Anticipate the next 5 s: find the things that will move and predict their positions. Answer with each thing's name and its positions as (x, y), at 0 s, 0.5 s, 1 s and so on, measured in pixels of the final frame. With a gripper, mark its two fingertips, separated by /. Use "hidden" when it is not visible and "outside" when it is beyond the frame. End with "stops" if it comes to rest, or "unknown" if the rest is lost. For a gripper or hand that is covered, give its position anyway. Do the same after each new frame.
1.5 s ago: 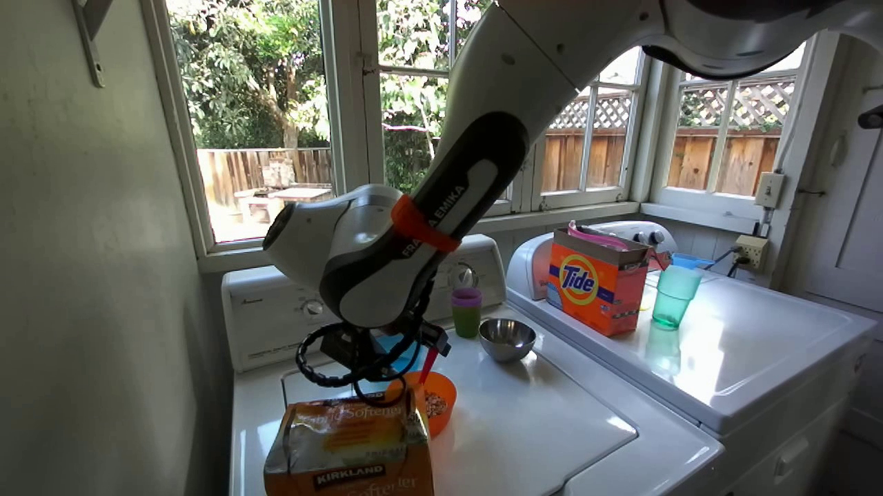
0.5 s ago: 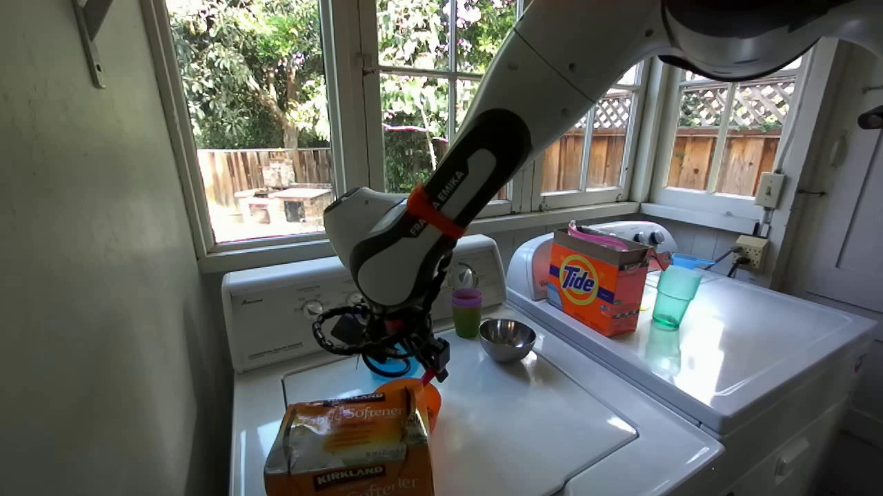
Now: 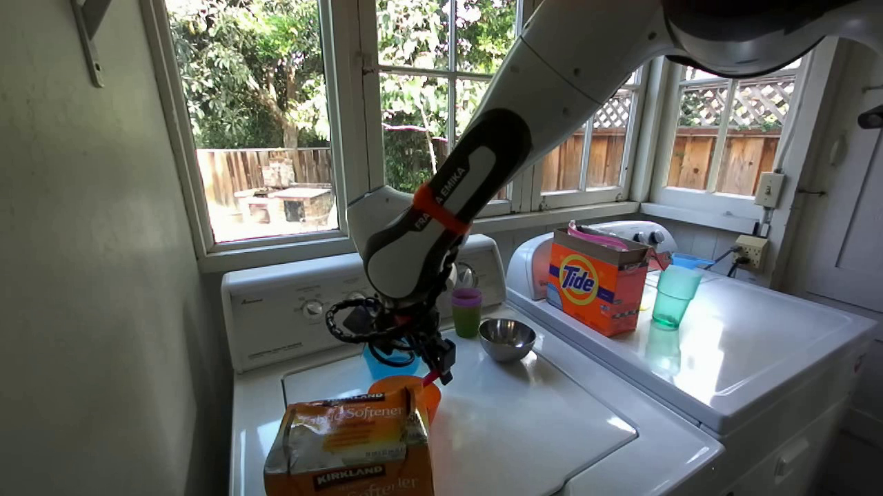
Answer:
pink plastic spoon: (414, 390) (418, 387) (422, 384) (426, 381) (431, 381) (430, 375) (434, 369) (448, 365) (450, 363) (474, 357) (497, 350)
gripper: (448, 379)/(440, 375) (450, 379)/(442, 374) (456, 370)/(449, 365) (461, 377)/(453, 371) (472, 382)/(466, 376) (468, 372)/(462, 366) (472, 369)/(465, 363) (488, 368)/(482, 362) (488, 366)/(482, 360) (513, 362)/(508, 357) (537, 360)/(534, 356)

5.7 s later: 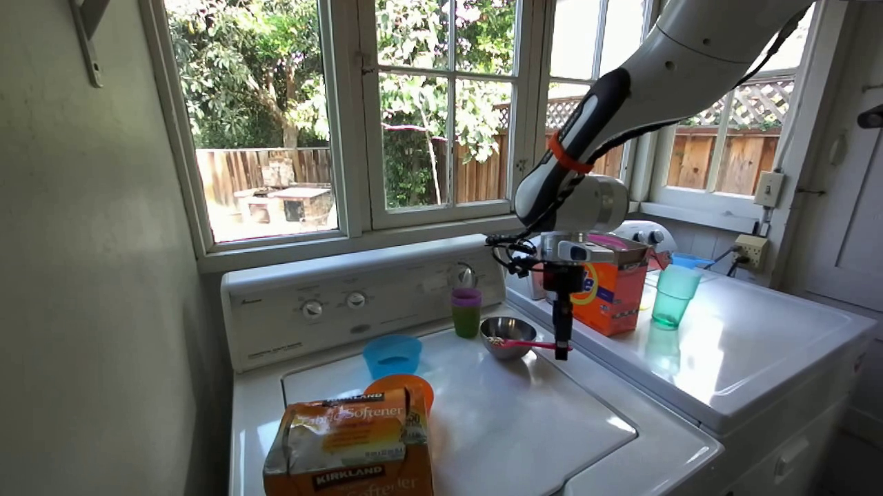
pink plastic spoon: (526, 344) (530, 339) (535, 330) (540, 316) (539, 306) (537, 299) (536, 292) (534, 290) (528, 293) (517, 297) (506, 282)
gripper: (563, 360)/(562, 356) (565, 357)/(565, 354) (570, 347)/(572, 344) (573, 324)/(574, 318) (574, 301)/(572, 294) (571, 287)/(568, 280) (569, 271)/(563, 264) (562, 265)/(556, 259) (564, 279)/(559, 273) (560, 304)/(558, 297) (539, 281)/(539, 274)

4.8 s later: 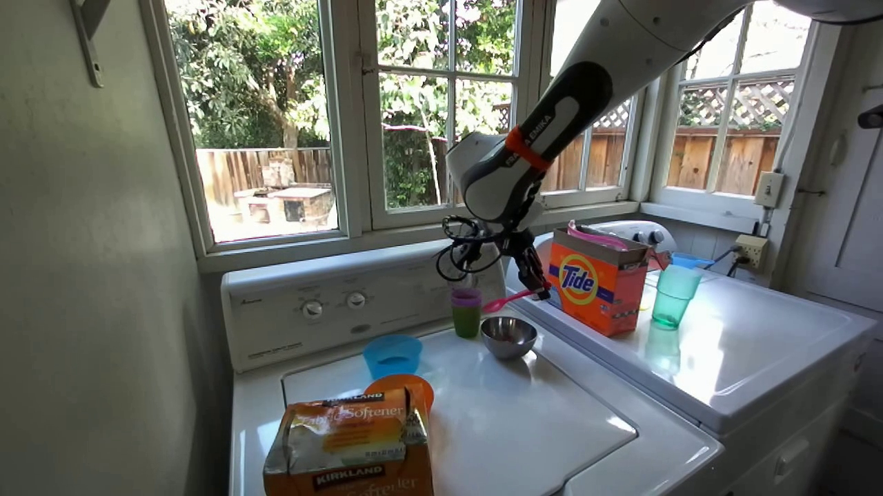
pink plastic spoon: (510, 299) (499, 263) (492, 255) (486, 253) (485, 263) (487, 271) (482, 276) stops
gripper: (546, 296)/(546, 289) (532, 255)/(531, 248) (522, 238)/(520, 231) (519, 243)/(516, 237) (517, 251)/(513, 245) (520, 257)/(516, 252) (513, 260)/(508, 255) (511, 256)/(507, 251) (510, 258)/(505, 254) (503, 262)/(497, 259) (504, 250)/(498, 248)

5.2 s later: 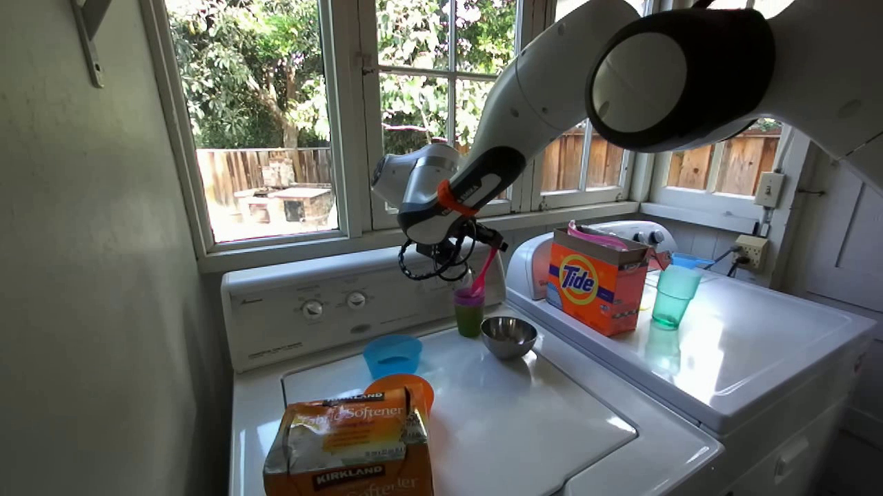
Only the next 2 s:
pink plastic spoon: (483, 274) (480, 278) (481, 282) (475, 293) (472, 297)
gripper: (505, 246)/(499, 245) (500, 251)/(494, 250) (500, 259)/(493, 259) (503, 265)/(488, 263) (500, 267)/(480, 260)

